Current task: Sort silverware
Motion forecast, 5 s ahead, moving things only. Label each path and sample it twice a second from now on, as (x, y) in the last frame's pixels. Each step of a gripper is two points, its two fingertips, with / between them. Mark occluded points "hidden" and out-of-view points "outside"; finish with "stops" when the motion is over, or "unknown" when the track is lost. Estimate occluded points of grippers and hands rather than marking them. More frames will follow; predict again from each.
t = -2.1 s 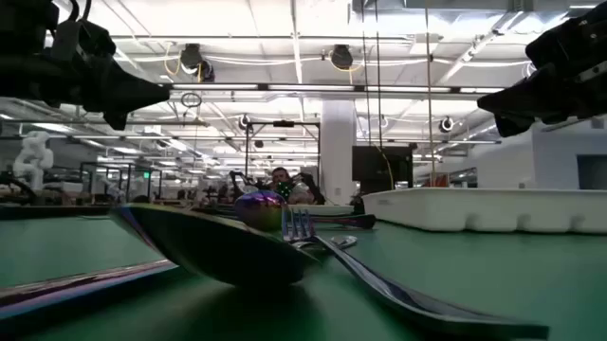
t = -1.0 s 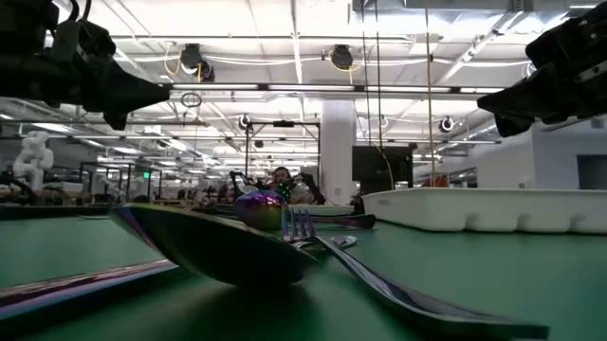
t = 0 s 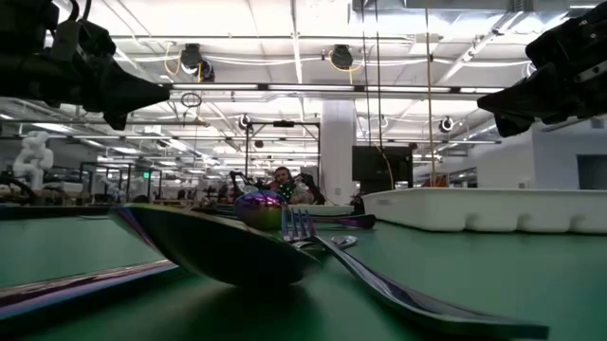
iridescent purple spoon: (296, 215) (296, 215) (296, 215) (296, 215) (296, 215) (296, 215) (296, 215) (296, 215) (296, 215) (296, 215) (293, 200)
robot's left gripper: (169, 97)/(169, 96) (169, 97)/(169, 96) (169, 96)/(169, 95) (168, 63)/(167, 61) (185, 24)/(184, 22) (197, 29)/(196, 27) (166, 74)/(165, 72) stops
robot's right gripper: (478, 104)/(478, 104) (478, 104)/(478, 104) (478, 102)/(478, 102) (477, 42)/(477, 42) (441, 22)/(439, 25) outside/(371, 8) (332, 81)/(327, 85) (324, 126)/(317, 129) (311, 196)/(303, 196) (311, 208)/(303, 208) (306, 224)/(305, 224)

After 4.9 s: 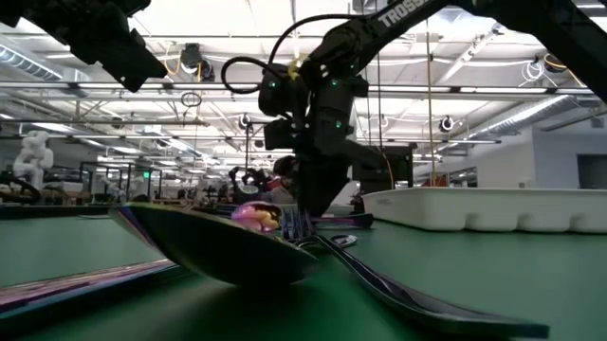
iridescent purple spoon: (296, 218) (281, 131) (333, 14) (316, 23) (390, 76) (458, 127) (496, 156) (520, 169) (531, 174) hidden hidden
robot's left gripper: (166, 73)/(165, 72) (168, 71)/(166, 69) outside outside (262, 49)/(262, 32) (251, 70)/(251, 56) (221, 114)/(223, 104) stops
robot's right gripper: (306, 227)/(302, 227) (304, 138)/(304, 138) outside outside (393, 89)/(393, 89) (455, 136)/(455, 136) (507, 159)/(507, 159) (529, 172)/(529, 172) (529, 191)/(529, 191) (523, 204)/(527, 197) (511, 181)/(517, 169)

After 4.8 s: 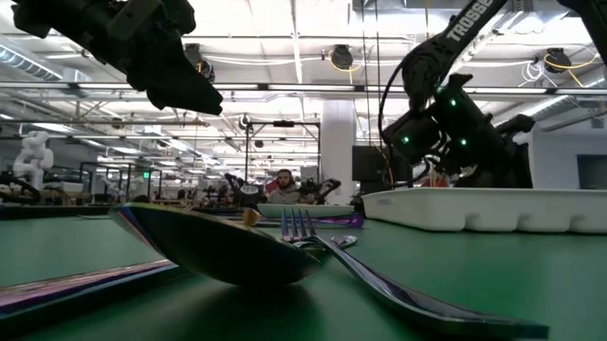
iridescent copper-blue spoon: hidden hidden hidden hidden hidden hidden hidden (599, 241) (560, 152) hidden hidden
robot's left gripper: (222, 110)/(222, 100) (227, 102)/(227, 91) (233, 90)/(235, 74) (214, 79)/(206, 57) (208, 73)/(196, 50) (208, 72)/(196, 51) (208, 72)/(196, 51) (208, 72)/(196, 52) (209, 72)/(196, 51) outside outside
robot's right gripper: (526, 201)/(532, 189) (451, 153)/(460, 148) (489, 104)/(502, 111) outside outside outside outside outside outside outside outside

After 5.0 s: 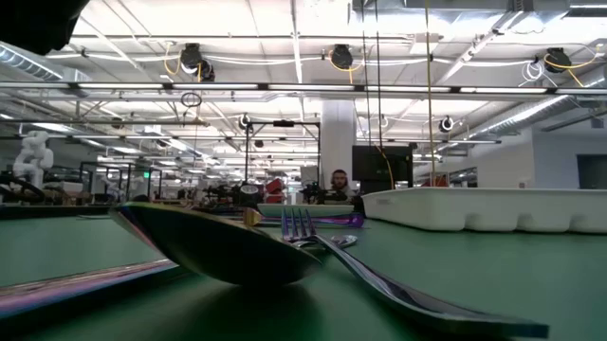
iridescent copper-blue spoon: hidden hidden hidden hidden hidden (262, 5) (265, 12) (276, 14) (343, 14) (455, 61) (502, 138)
robot's right gripper: outside outside outside outside outside outside outside outside outside (457, 70)/(457, 70) (515, 163)/(515, 163)

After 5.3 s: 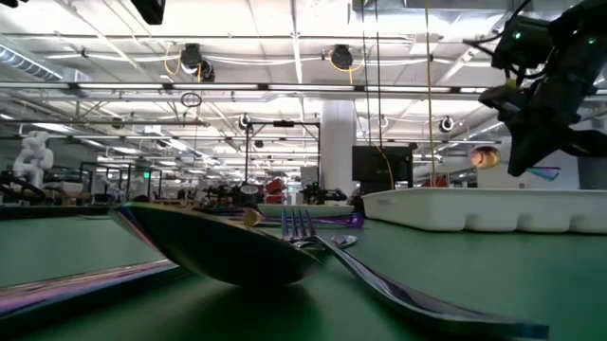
iridescent copper-blue spoon: (514, 165) (518, 181) hidden hidden hidden hidden hidden hidden hidden hidden hidden
robot's left gripper: outside outside outside outside outside outside outside (188, 23)/outside (151, 123)/(141, 103) stops
robot's right gripper: (512, 177)/(512, 177) (517, 199)/(517, 199) (514, 210)/(514, 210) (516, 210)/(525, 213) (486, 158)/(495, 161) (407, 89)/(412, 98) (350, 40)/(348, 58) outside outside (254, 176)/(231, 175) (287, 209)/(262, 203)

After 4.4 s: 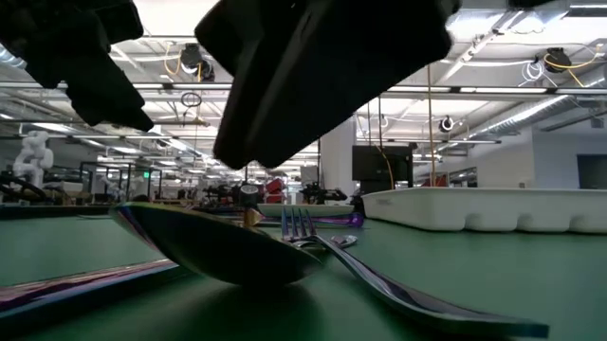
dark iridescent spoon: (230, 244) (230, 249) (229, 253) (207, 259) (155, 177) (162, 58) (330, 40) (394, 90) (460, 141) hidden hidden
iridescent fork: (398, 289) (398, 292) (398, 294) (421, 294) (427, 288) (424, 285) stops
iridescent knife: (119, 278) (119, 280) (119, 281) (116, 275) (114, 264) stops
robot's left gripper: (152, 127)/(142, 106) (153, 123)/(142, 101) (153, 123)/(142, 101) (153, 123)/(142, 101) (153, 123)/(142, 101) (143, 117)/(127, 92) (123, 110)/(100, 80) (139, 110)/(121, 84) (141, 108)/(124, 84) (141, 103)/(122, 77) (141, 103)/(122, 77)
robot's right gripper: (259, 157)/(235, 158) (289, 209)/(264, 203) (306, 265)/(278, 254) (294, 264)/(291, 263) (68, 114)/(68, 114) outside (305, 15)/(305, 15) (377, 84)/(377, 84) (446, 143)/(446, 143) (498, 182)/(498, 182) (513, 208)/(513, 208)

